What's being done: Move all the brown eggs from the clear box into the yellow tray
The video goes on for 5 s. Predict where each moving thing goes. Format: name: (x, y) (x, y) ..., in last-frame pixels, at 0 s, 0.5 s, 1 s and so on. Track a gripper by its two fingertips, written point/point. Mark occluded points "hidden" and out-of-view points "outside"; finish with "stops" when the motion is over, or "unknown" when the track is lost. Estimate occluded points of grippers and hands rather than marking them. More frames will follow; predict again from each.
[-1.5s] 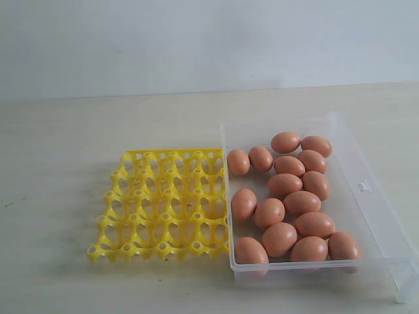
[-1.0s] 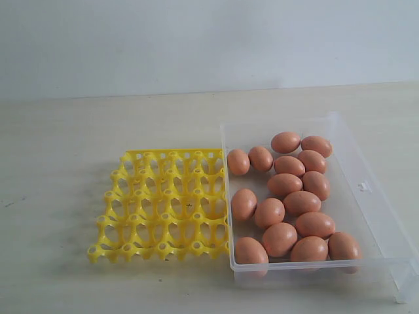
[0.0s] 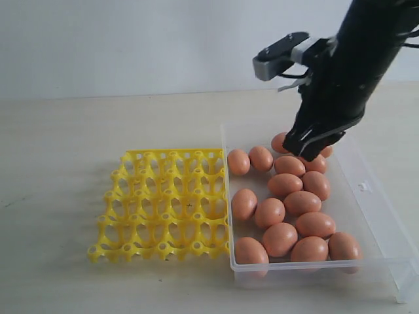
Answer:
brown egg: (285, 185) (285, 186) (285, 186) (258, 172) (189, 134) (132, 106) (122, 111) (126, 133) (130, 155) (130, 164) (130, 164)
robot's right gripper: (306, 154)/(310, 149) (283, 191)/(303, 169) (274, 187)/(290, 165) (275, 203)/(287, 185) (200, 119)/(217, 102) (126, 121)/(145, 101) (109, 122)/(134, 116) (122, 154)/(146, 148) (119, 158)/(145, 151) (118, 157)/(150, 146) (250, 124)/(253, 121)

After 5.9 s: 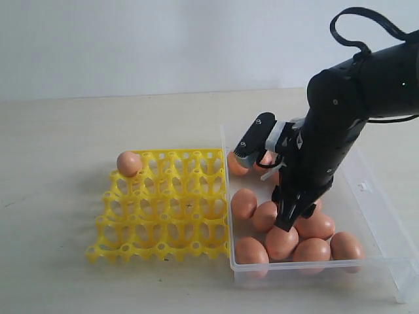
brown egg: (302, 205) (307, 209) hidden hidden hidden (154, 142) (156, 161) stops
brown egg: (315, 226) (318, 231) (317, 231) (310, 223) (302, 213) (297, 207) (297, 207) (297, 207) (297, 207) (296, 209) (281, 178)
robot's right gripper: (283, 218)/(296, 190) (291, 220)/(301, 195) (269, 174)/(285, 152) (169, 91)/(195, 83) (147, 141)/(170, 137) (132, 129)/(154, 125) (140, 137)/(166, 134) (286, 159)/(286, 159) (280, 202)/(307, 178) (274, 202)/(308, 189) (276, 212)/(302, 202)

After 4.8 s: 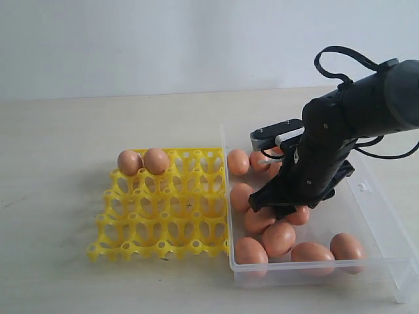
brown egg: (295, 210) (259, 129) (183, 114) (183, 131) (184, 148) (184, 158) stops
brown egg: (260, 219) (263, 217) (263, 217) (263, 217) (263, 217) (263, 217) (263, 217) (262, 218) (262, 214) (244, 163) (218, 136)
robot's right gripper: (276, 215)/(302, 205) (239, 134)/(266, 127) (167, 117)/(191, 108) (165, 152)/(187, 142) (166, 146)/(193, 137) (288, 172)/(289, 172) (242, 196)/(277, 189) (242, 217)/(276, 210) (243, 219)/(275, 212) (231, 164)/(261, 152) (200, 141)/(224, 119)

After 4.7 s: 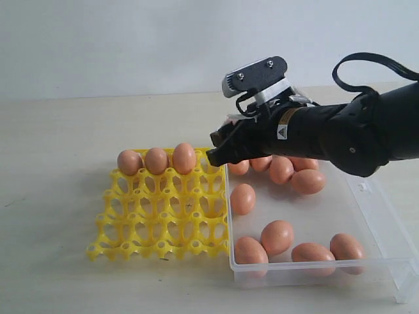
brown egg: (231, 133) (209, 137) (209, 152) (209, 156) stops
brown egg: (347, 253) (347, 253) (347, 253) (347, 253) (347, 253) (347, 253) (347, 253) (347, 253) (348, 253) (339, 234) (267, 134)
brown egg: (277, 237) (268, 234) stops
robot's right gripper: (213, 140)/(241, 125) (196, 145)/(218, 122) (196, 156)/(214, 130) (197, 157)/(214, 131) (197, 158)/(215, 132) (201, 167)/(219, 138) (208, 131)/(226, 106) (337, 175)/(338, 175) (328, 228)/(367, 216) (333, 258)/(365, 248) (252, 139)/(279, 129)

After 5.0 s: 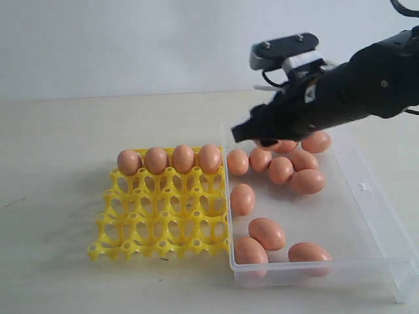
brown egg: (267, 134) (151, 130) (119, 144) (118, 165) (124, 180) stops
brown egg: (310, 259) (310, 259) (310, 259) (310, 259) (310, 259) (310, 259) (310, 259) (320, 265) (285, 201) hidden hidden
brown egg: (251, 256) (251, 256) (251, 256) (251, 256) (251, 256) (251, 256) (251, 256) (255, 264) stops
robot's right gripper: (252, 139)/(279, 129) (137, 134)/(164, 121) (102, 147)/(128, 138) (103, 166)/(127, 157) (104, 155)/(135, 145) (316, 229)/(316, 229) (275, 250)/(303, 219) (298, 271)/(316, 247) (262, 203)/(283, 182) (175, 107)/(201, 102) (139, 140)/(163, 134)

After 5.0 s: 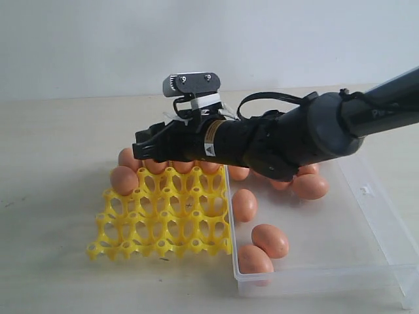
brown egg: (270, 241) (270, 241) (270, 241) (270, 241) (271, 242) (272, 237) hidden (177, 155) (183, 179) stops
robot's right gripper: (139, 140)/(163, 134) (132, 158)/(155, 151) (160, 135)/(185, 126) (260, 203)/(293, 189) (245, 233)/(276, 219) (250, 240)/(276, 226) (197, 111)/(225, 101) (162, 157)/(186, 147) (160, 153)/(189, 141) (244, 158)/(285, 148) (250, 224)/(291, 222)

